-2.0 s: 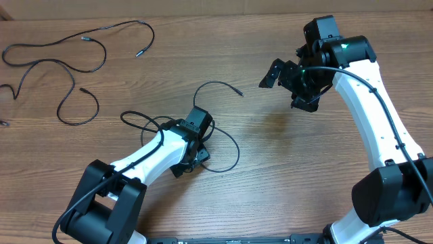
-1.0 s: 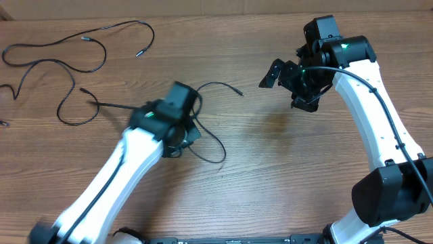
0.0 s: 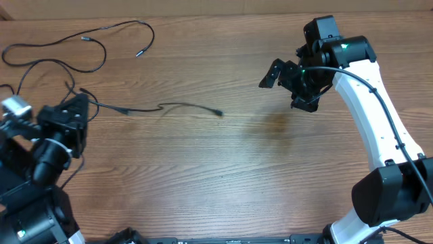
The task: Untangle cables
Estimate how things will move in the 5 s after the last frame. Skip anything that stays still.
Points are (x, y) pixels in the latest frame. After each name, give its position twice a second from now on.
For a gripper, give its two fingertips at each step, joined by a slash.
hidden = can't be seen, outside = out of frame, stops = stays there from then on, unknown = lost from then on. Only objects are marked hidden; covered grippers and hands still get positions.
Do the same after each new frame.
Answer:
short black USB cable: (139, 105) (105, 132) (107, 149) (106, 156) (105, 156) (105, 156) (106, 155) (107, 144) (118, 104) (145, 61) (145, 92)
left gripper: (85, 95)/(87, 98) (45, 121)/(49, 122) (38, 151)/(39, 154) (35, 157)/(35, 161) (54, 148)/(46, 168) (84, 148)/(67, 184) (94, 163)/(82, 185) (84, 142)/(81, 147) (89, 76)/(88, 80) (126, 40)/(126, 45) (122, 70)/(122, 75)

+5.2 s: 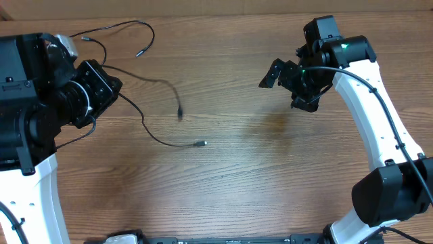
short black USB cable: (145, 105) (123, 124) (135, 130) (148, 120) (152, 118) (155, 116) (157, 115) (157, 115) (157, 115) (157, 115) (149, 119)
left gripper: (121, 82)/(120, 87) (108, 93)/(107, 97) (120, 90)/(117, 95) (146, 72)/(140, 77) (148, 62)/(134, 75) (150, 53)/(129, 73) (167, 60)/(135, 76) (192, 84)/(155, 83) (198, 95)/(166, 87) (196, 110)/(170, 99) (177, 106)/(166, 102)

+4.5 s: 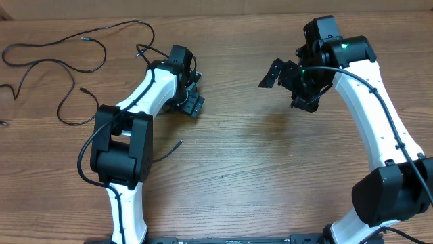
short black USB cable: (157, 115) (148, 119) (138, 122) (134, 123) (134, 123) (134, 123) (134, 123) (134, 123) (134, 122) (138, 117) (140, 115)
left gripper: (196, 110)/(170, 100) (176, 105)/(165, 102) (154, 101)/(148, 101) (160, 89)/(130, 91) (158, 86)/(114, 97) (146, 97)/(100, 119) (137, 126)/(100, 156) (141, 148)/(113, 170) (135, 153)/(125, 162) (139, 147)/(135, 152) (143, 133)/(135, 145)

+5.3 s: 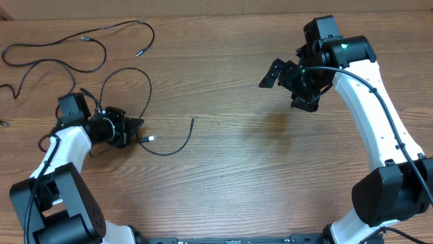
left gripper: (143, 121)/(131, 142) (120, 108)/(99, 143) (110, 120)/(91, 142) (110, 131)/(101, 139) (116, 128)/(112, 133) (120, 115)/(107, 129) (124, 102)/(100, 126) (139, 112)/(122, 131) (159, 131)/(154, 141) (167, 162)/(163, 170) (174, 164)/(168, 175)

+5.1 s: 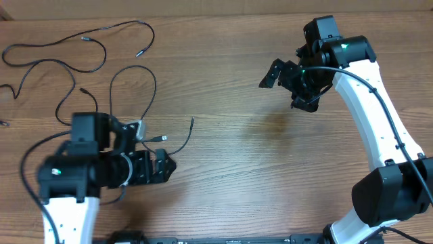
left gripper: (176, 163)/(169, 176) (174, 166)/(186, 171) (153, 148)/(185, 162) (137, 143)/(174, 155) (122, 143)/(161, 148) (107, 142)/(148, 141) stops
right gripper: (260, 86)/(292, 106) (260, 86)/(292, 106) (260, 86)/(292, 106) (260, 86)/(292, 106) (260, 86)/(292, 106) (260, 86)/(292, 106) (260, 86)/(292, 106) (260, 86)/(292, 106) (280, 92)/(316, 104) (299, 99)/(339, 103) (313, 109)/(355, 109)

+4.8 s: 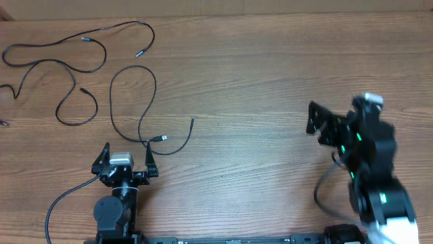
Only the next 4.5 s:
right gripper: (311, 102)/(353, 102) (316, 119)/(358, 119) (317, 129)/(358, 127) (312, 133)/(351, 131) (310, 135)/(350, 133) (309, 136)/(352, 131) stops

